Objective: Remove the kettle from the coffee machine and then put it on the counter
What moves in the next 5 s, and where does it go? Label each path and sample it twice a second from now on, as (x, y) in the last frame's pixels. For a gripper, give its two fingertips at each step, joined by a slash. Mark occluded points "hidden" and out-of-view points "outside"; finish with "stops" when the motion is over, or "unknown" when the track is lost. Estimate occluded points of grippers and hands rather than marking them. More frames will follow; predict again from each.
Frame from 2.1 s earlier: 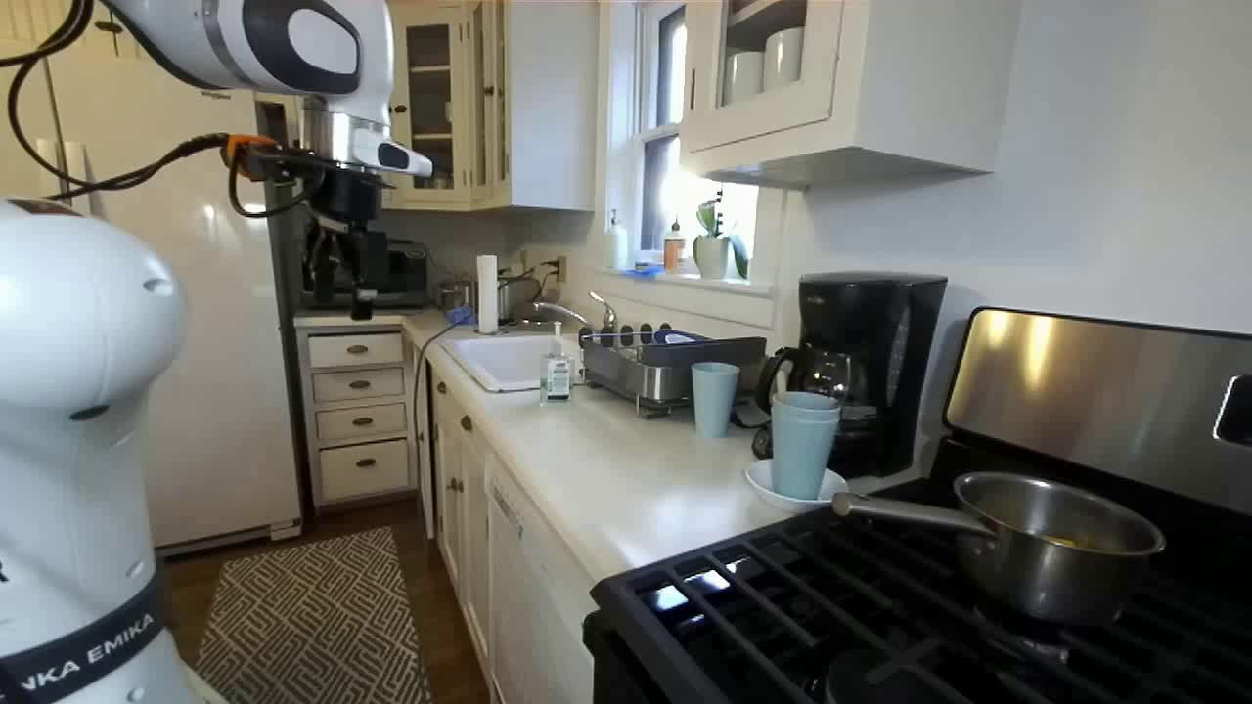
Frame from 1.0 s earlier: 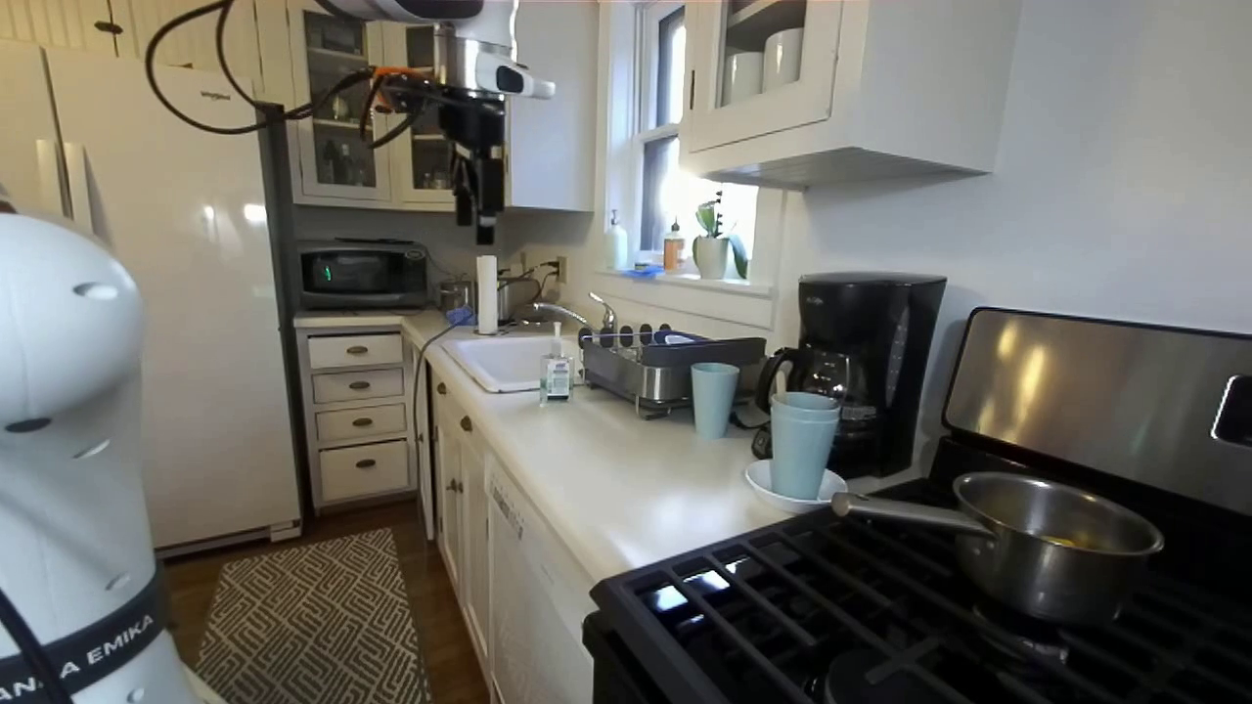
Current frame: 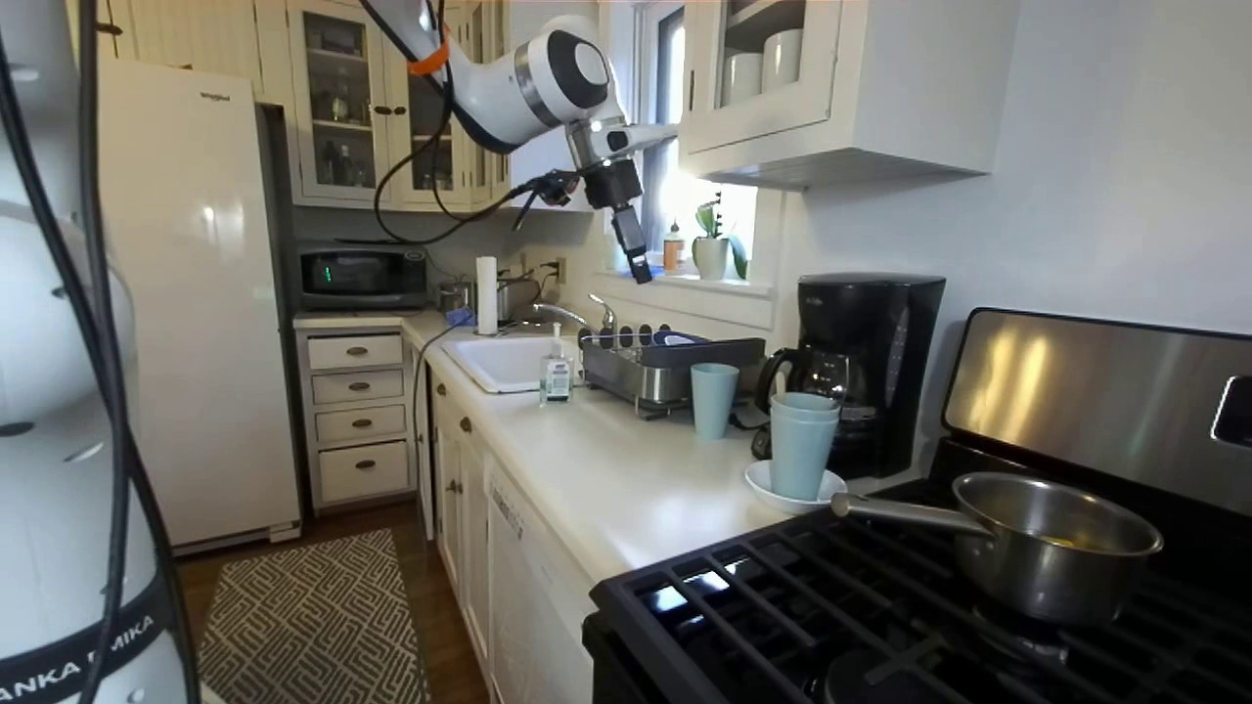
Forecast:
gripper: (646, 280)/(642, 275) (695, 277)/(681, 277) (697, 279)/(682, 280) (720, 293)/(703, 293) (739, 309)/(721, 307) (760, 333)/(739, 328) (780, 347)/(755, 341) (790, 360)/(764, 353) (791, 360)/(765, 353) (801, 360)/(775, 352) (802, 365)/(784, 359)

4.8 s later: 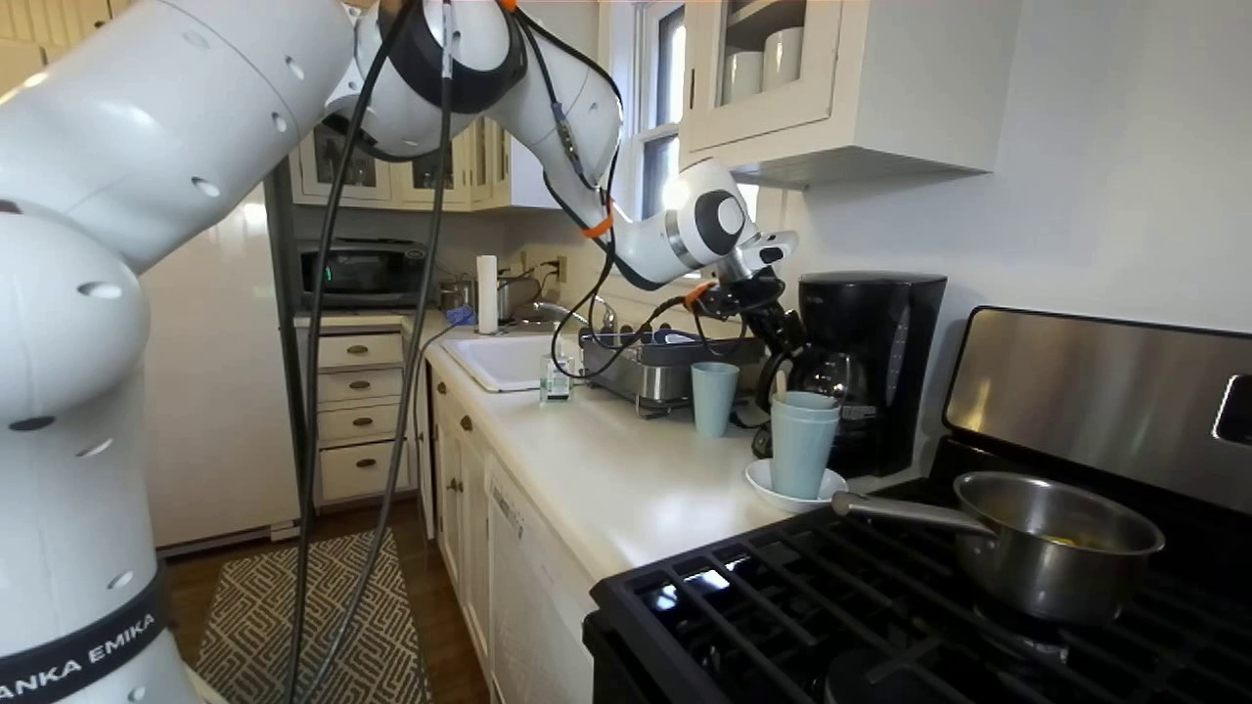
glass coffee kettle with black handle: (820, 397) (820, 397) (820, 397) (820, 397) (820, 397) (820, 397) (819, 398) (815, 399) (808, 399) (797, 395) (785, 393)
gripper: (801, 365)/(782, 358) (803, 362)/(787, 356) (803, 363)/(793, 359) (800, 366)/(791, 361) (799, 370)/(790, 366) (799, 370)/(792, 366) (797, 371)/(790, 367) (793, 373)/(785, 369) (784, 371)/(777, 367) (774, 362)/(767, 358) (761, 365)/(754, 362)

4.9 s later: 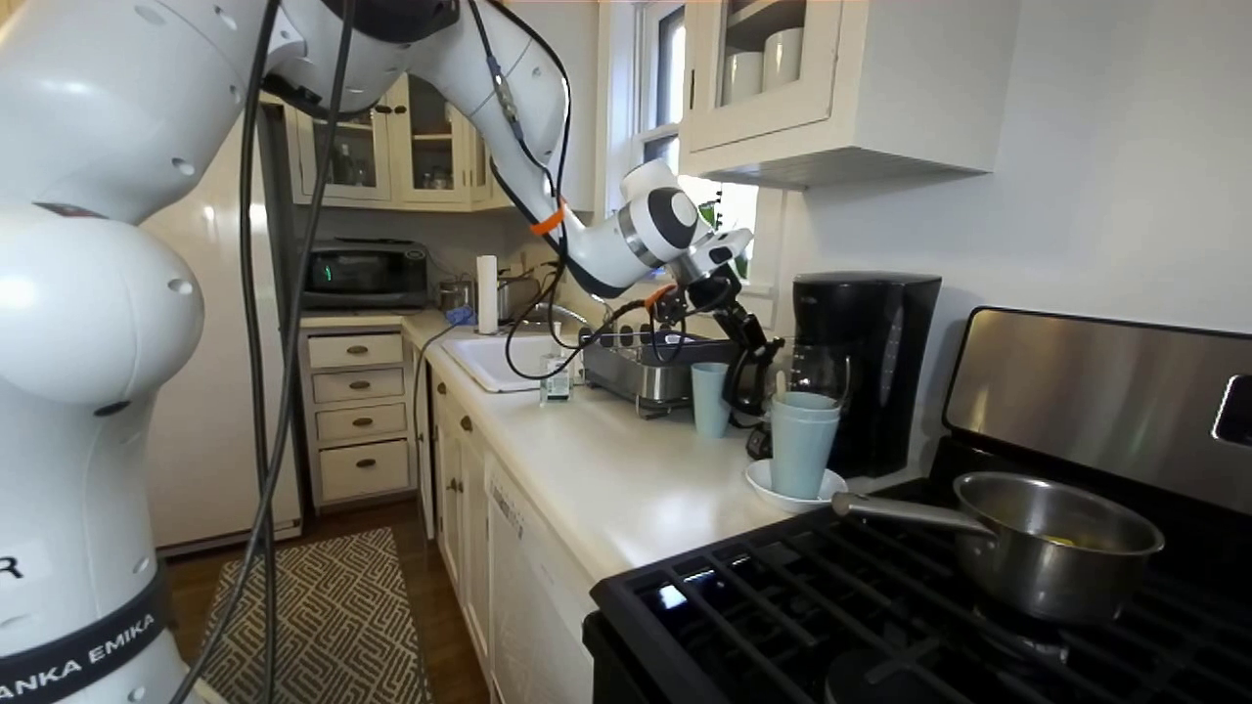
glass coffee kettle with black handle: (788, 393) (777, 393) (758, 393) (737, 396) (714, 400) (684, 404) (642, 397) (600, 389) (567, 381) (560, 372) (548, 360)
gripper: (766, 362)/(758, 359) (754, 366)/(747, 362) (733, 374)/(725, 370) (713, 382)/(705, 378) (687, 390)/(678, 386) (657, 398)/(646, 396) (629, 400)/(615, 399) (593, 390)/(576, 390) (549, 372)/(531, 371) (548, 370)/(530, 369) (535, 359)/(517, 360)

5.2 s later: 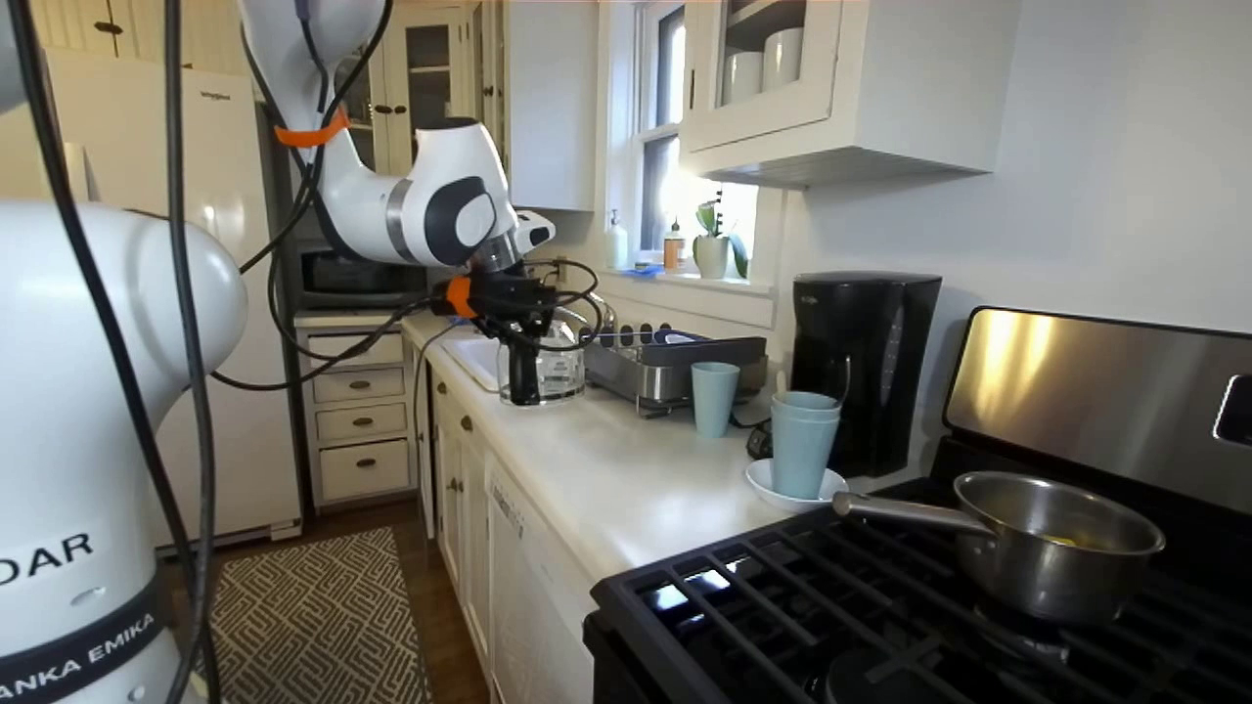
glass coffee kettle with black handle: (540, 352) (542, 336) (551, 334) (557, 339) (563, 349) (568, 358) (573, 364) (578, 365) (583, 366) stops
gripper: (535, 352)/(517, 352) (544, 333)/(526, 334) (553, 332)/(535, 332) (562, 335)/(544, 334) (568, 344)/(550, 344) (575, 353)/(557, 353) (580, 361)/(563, 360) (591, 357)/(575, 357) (593, 362)/(577, 362) stops

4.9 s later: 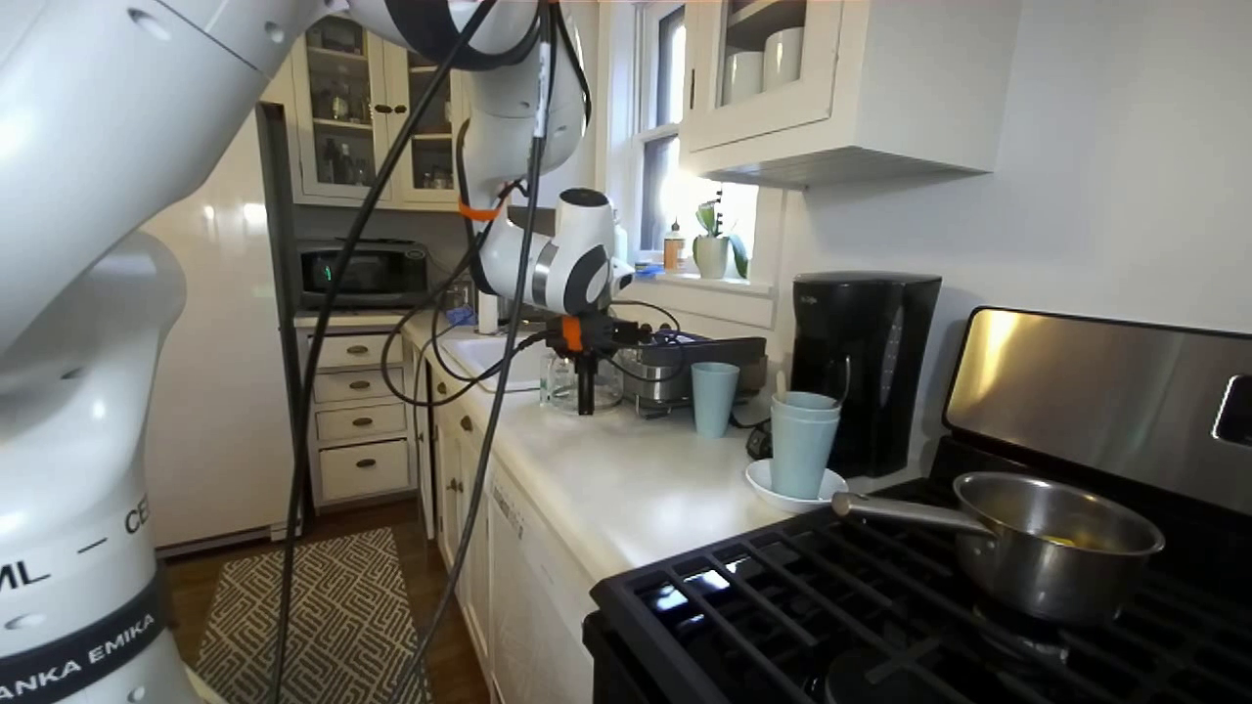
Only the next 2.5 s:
gripper: (594, 369)/(578, 369) (594, 372)/(578, 372) (595, 375)/(579, 375) (604, 369)/(577, 370) (598, 367)/(552, 363) (575, 355)/(527, 346)

